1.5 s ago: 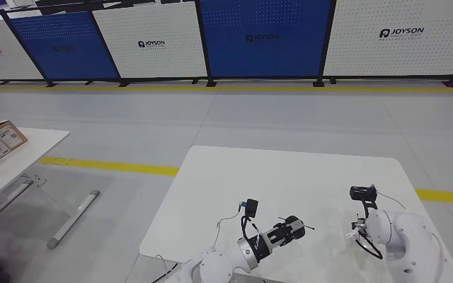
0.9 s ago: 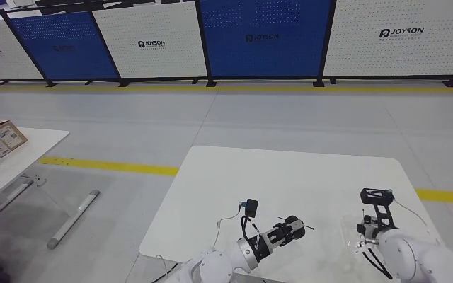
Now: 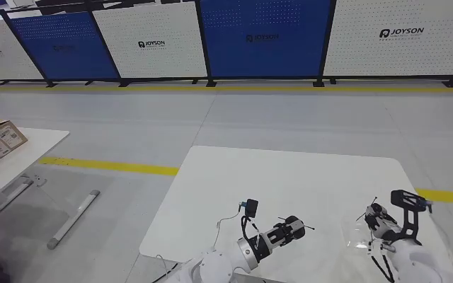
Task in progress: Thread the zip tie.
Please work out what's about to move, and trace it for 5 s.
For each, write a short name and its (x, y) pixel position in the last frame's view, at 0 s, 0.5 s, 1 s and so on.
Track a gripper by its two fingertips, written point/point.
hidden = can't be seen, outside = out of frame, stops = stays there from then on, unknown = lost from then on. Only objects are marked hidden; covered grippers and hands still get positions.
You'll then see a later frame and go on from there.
black zip tie: (367, 209) (367, 213) (367, 216) (368, 218) (371, 219) (373, 219) (367, 221) (344, 226) (344, 224) (340, 225) (339, 225)
robot's right gripper: (367, 208)/(367, 208) (364, 209)/(365, 210) (373, 211)/(373, 211) (367, 216)/(367, 216) (373, 217)/(373, 217) (373, 217)/(373, 217) (374, 216)/(374, 216) (344, 223)/(344, 223) (344, 221)/(344, 221) (339, 222)/(339, 222) (339, 222)/(339, 222)

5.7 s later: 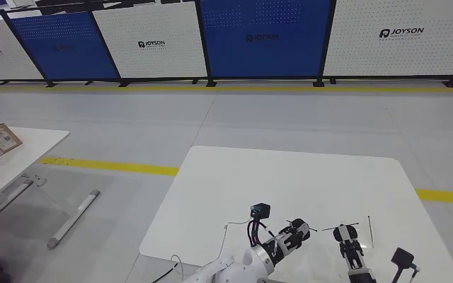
black zip tie: (340, 226) (335, 227) (337, 227) (338, 226) (334, 226) (331, 227) (330, 227) (332, 225) stops
robot's right gripper: (340, 224)/(340, 224) (336, 224)/(336, 224) (337, 224)/(337, 224) (336, 224)/(336, 224) (335, 224)/(335, 224) (330, 224)/(330, 224) (331, 223)/(331, 223) (332, 222)/(332, 222) (328, 222)/(328, 222) (333, 221)/(333, 221) (333, 221)/(333, 221)

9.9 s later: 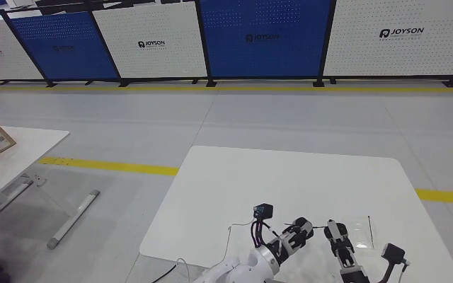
black zip tie: (301, 226) (301, 226) (303, 227) (304, 227) (303, 226) (303, 225) (304, 226) (304, 226) (304, 226) (299, 218) (293, 210)
black zip tie: (329, 227) (330, 227) (329, 228) (329, 228) (331, 228) (333, 228) (333, 228) (333, 227) (332, 227) (326, 217) (319, 208)
robot's left gripper: (312, 221)/(313, 221) (312, 221)/(313, 221) (314, 223)/(314, 222) (317, 223)/(317, 223) (313, 222)/(317, 222) (298, 221)/(320, 219) (310, 219)/(311, 219) (311, 222)/(315, 221) (314, 223)/(314, 223) (309, 217)/(309, 217) (296, 201)/(296, 201)

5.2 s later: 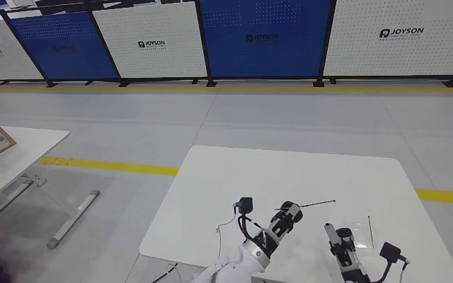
black zip tie: (291, 207) (292, 209) (299, 213) (303, 216) (306, 219) (308, 222) stops
black zip tie: (317, 204) (318, 206) (326, 211) (331, 216) (333, 219) (336, 222) (334, 223) (331, 223) (328, 224) (326, 224) (323, 224)
robot's left gripper: (298, 202)/(298, 202) (299, 204)/(299, 204) (306, 209)/(306, 208) (311, 213)/(311, 213) (317, 217)/(317, 217) (317, 219)/(317, 218) (316, 219)/(316, 218) (317, 220)/(317, 220) (320, 221)/(320, 221) (322, 221)/(322, 221) (320, 218)/(320, 218)
robot's right gripper: (327, 225)/(339, 229) (310, 230)/(337, 229) (304, 232)/(334, 228) (304, 229)/(333, 224) (309, 223)/(322, 220) (312, 223)/(324, 220) (316, 222)/(324, 220) (315, 222)/(321, 221) (316, 222)/(316, 222) (313, 222)/(313, 222) (310, 223)/(310, 223)

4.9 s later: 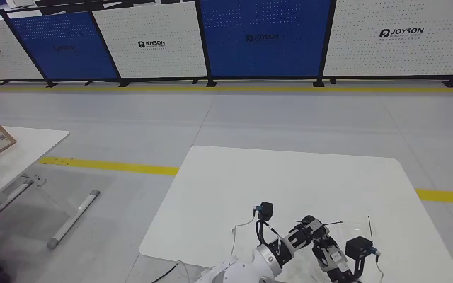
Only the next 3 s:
black zip tie: (311, 223) (311, 222) (310, 222) (298, 213) (286, 205) (276, 201) (264, 194)
black zip tie: (324, 224) (316, 224) (311, 223) (301, 215) (291, 208) (280, 204) (267, 196)
robot's left gripper: (321, 219)/(321, 219) (320, 217)/(320, 217) (322, 218)/(322, 218) (312, 209)/(312, 209) (291, 200)/(291, 200) (290, 200)/(290, 200) (262, 186)/(262, 186)
robot's right gripper: (310, 223)/(311, 223) (310, 223)/(310, 223) (309, 223)/(310, 223) (311, 222)/(322, 220) (354, 221)/(369, 224) (359, 221)/(370, 225) (393, 214)/(391, 227)

